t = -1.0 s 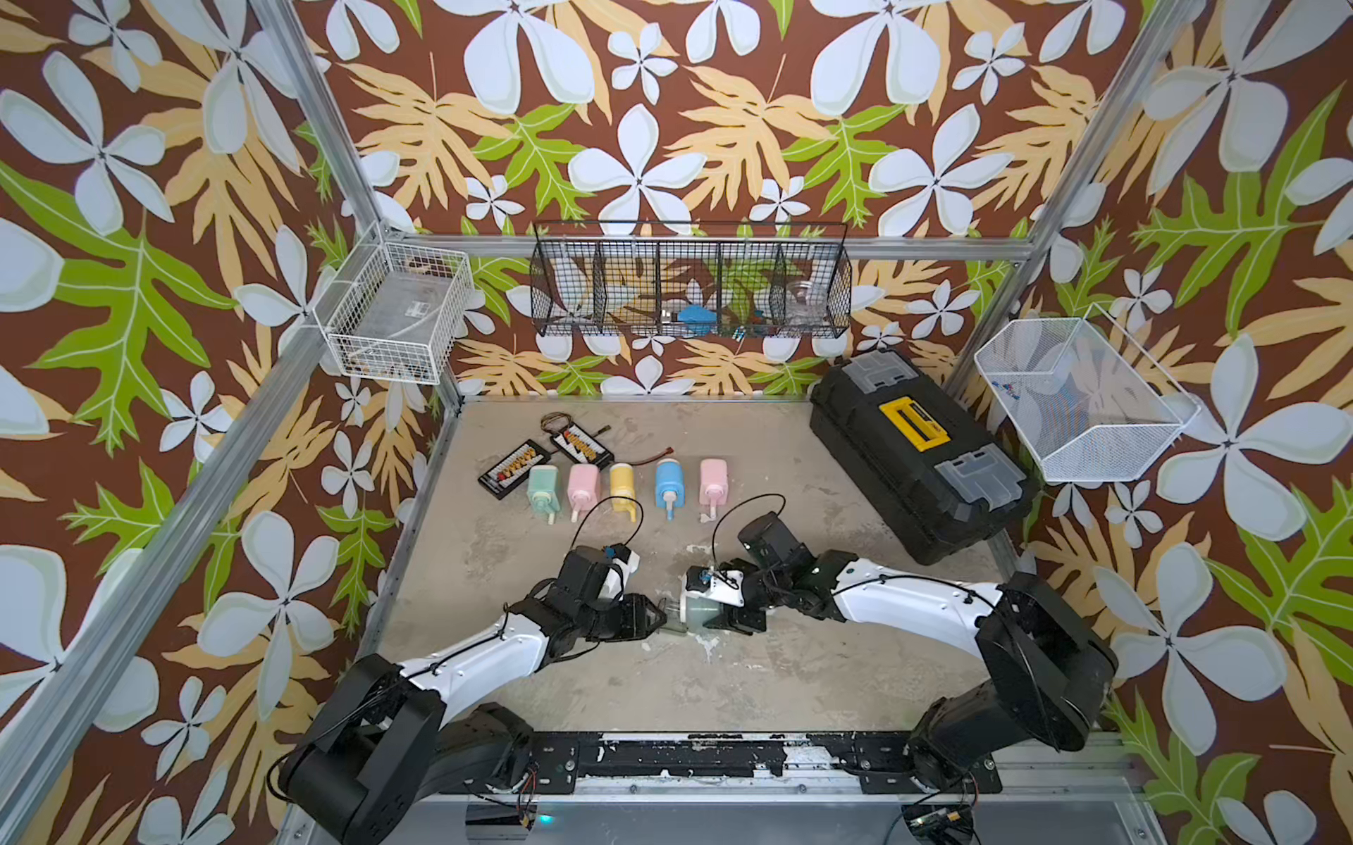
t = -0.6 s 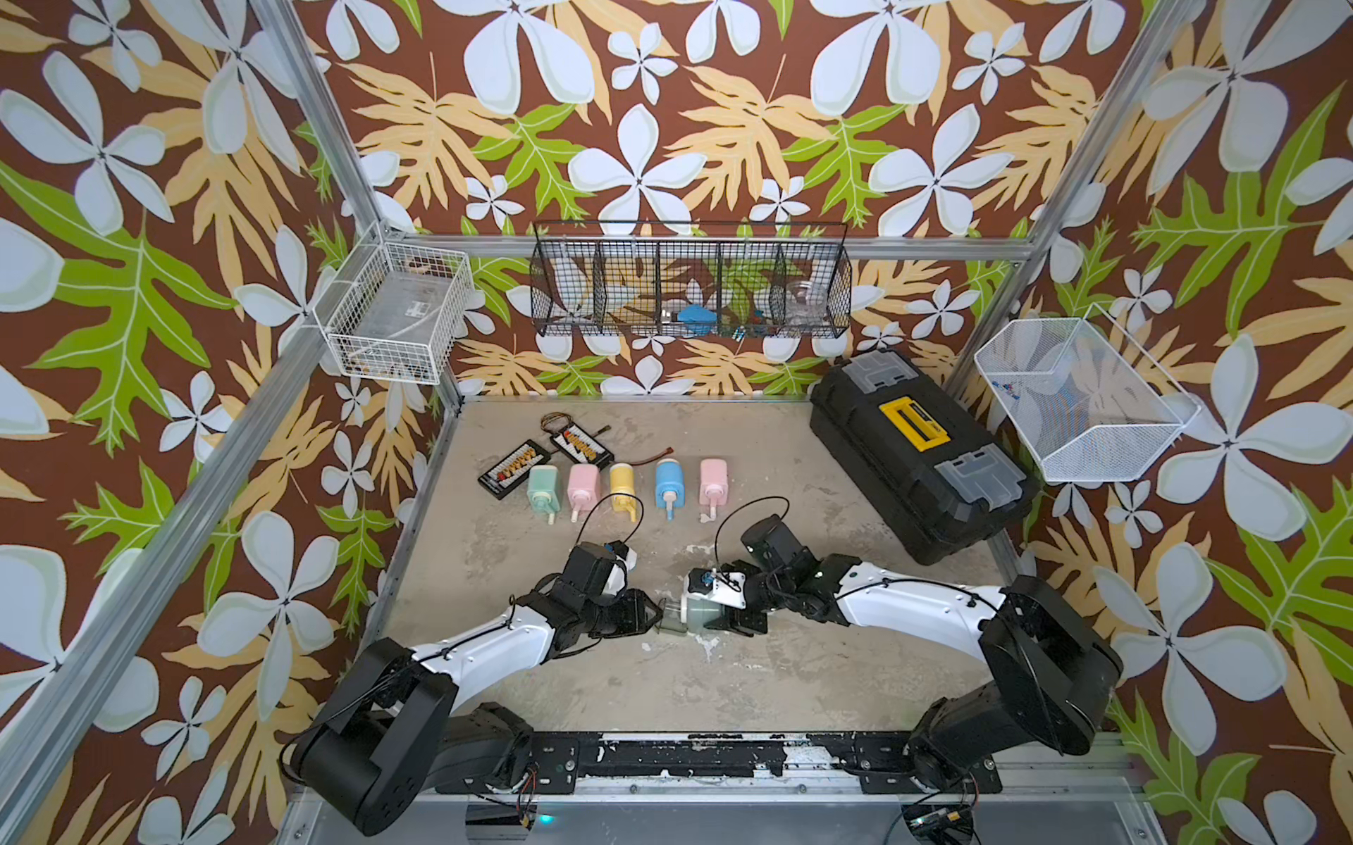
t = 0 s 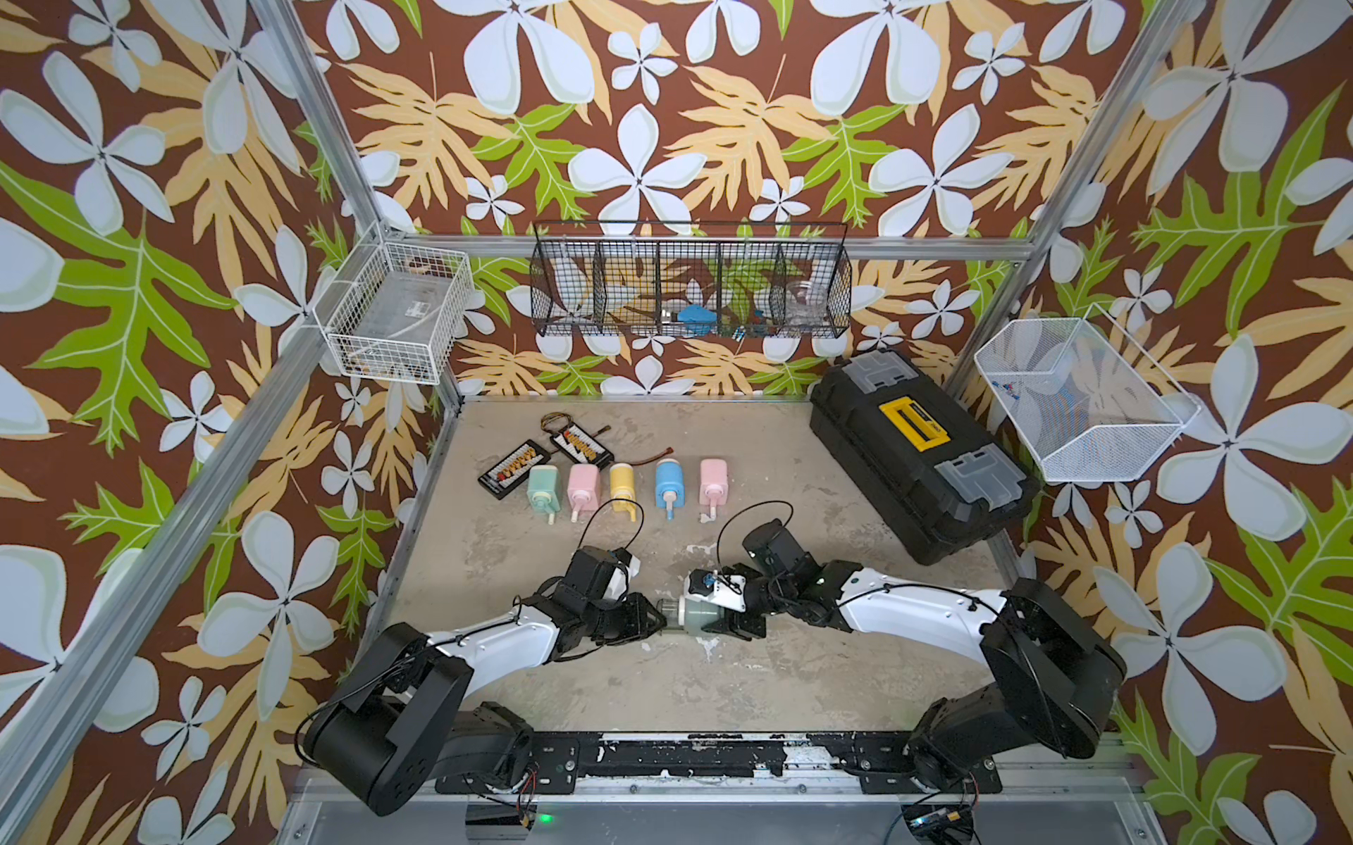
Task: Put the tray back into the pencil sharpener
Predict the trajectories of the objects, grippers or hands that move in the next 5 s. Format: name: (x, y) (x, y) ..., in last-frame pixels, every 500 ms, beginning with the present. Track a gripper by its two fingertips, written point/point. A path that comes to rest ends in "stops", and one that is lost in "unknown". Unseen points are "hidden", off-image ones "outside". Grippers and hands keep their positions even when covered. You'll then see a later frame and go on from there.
green pencil sharpener: (704, 613) (697, 613) (695, 613) (695, 613) (694, 613) (693, 614) (692, 616) (699, 605) (727, 560) (755, 515) (773, 482)
robot's left gripper: (655, 625)/(665, 622) (660, 620)/(668, 618) (657, 614)/(670, 611) (649, 609)/(651, 609) (673, 625)/(674, 624) (663, 609)/(664, 608) (617, 585)/(623, 583) (598, 585)/(604, 582) (583, 580)/(589, 576) (575, 579)/(581, 576) (568, 579)/(573, 575)
robot's right gripper: (704, 630)/(706, 597) (698, 631)/(699, 598) (696, 630)/(698, 598) (695, 631)/(697, 598) (695, 631)/(697, 598) (694, 631)/(696, 597) (696, 640)/(698, 597) (691, 634)/(692, 605) (699, 616)/(707, 585) (758, 511)/(786, 505) (754, 474)/(781, 472)

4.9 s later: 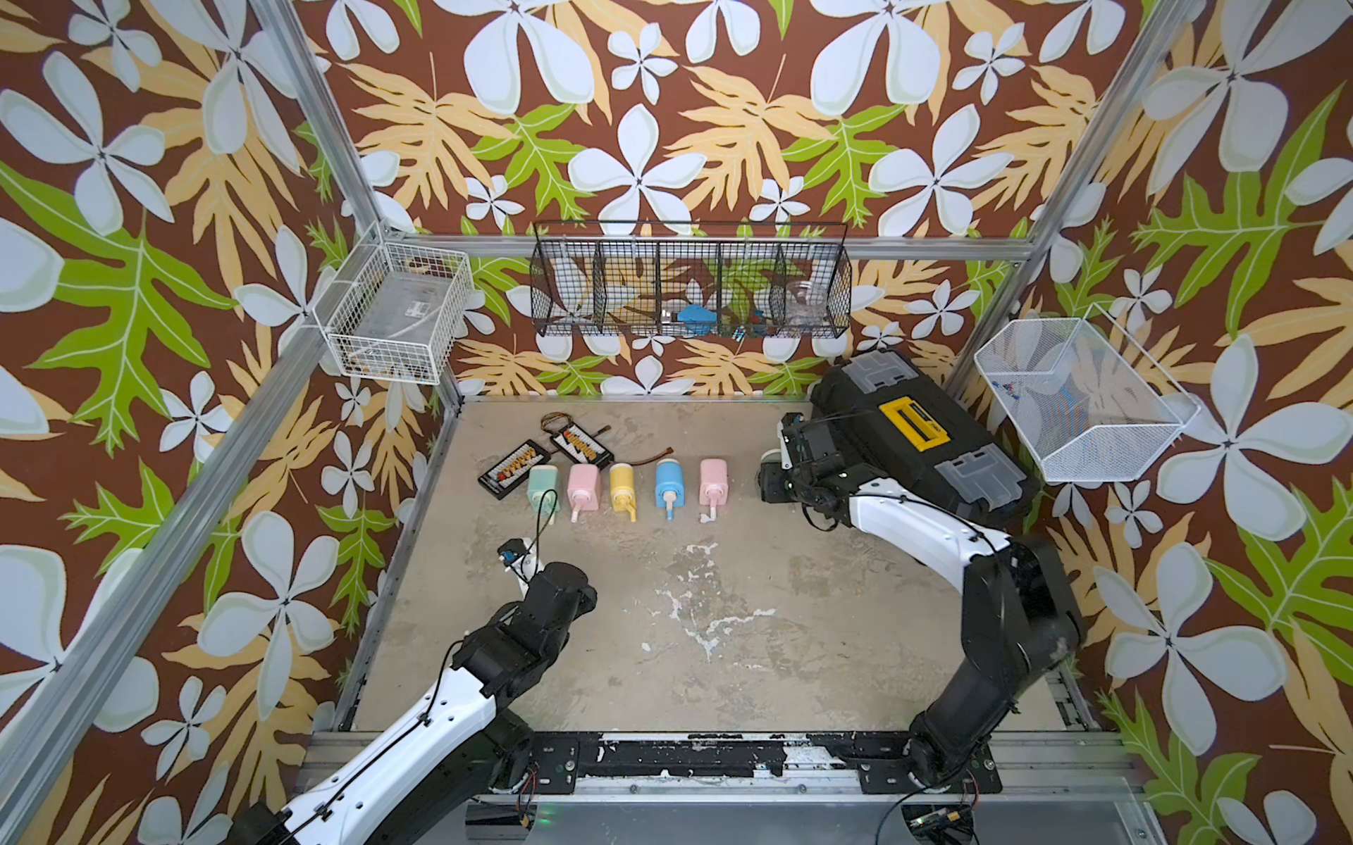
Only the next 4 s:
robot's left gripper: (568, 578)/(574, 574) (557, 577)/(562, 572) (547, 576)/(553, 571) (542, 579)/(552, 570) (530, 578)/(553, 560) (485, 554)/(531, 532) (483, 546)/(532, 528) (512, 523)/(565, 519) (508, 520)/(561, 514)
robot's right gripper: (761, 478)/(788, 477) (742, 472)/(768, 470) (738, 481)/(764, 478) (736, 476)/(767, 473) (738, 455)/(774, 451) (837, 518)/(885, 517) (849, 517)/(898, 515) stops

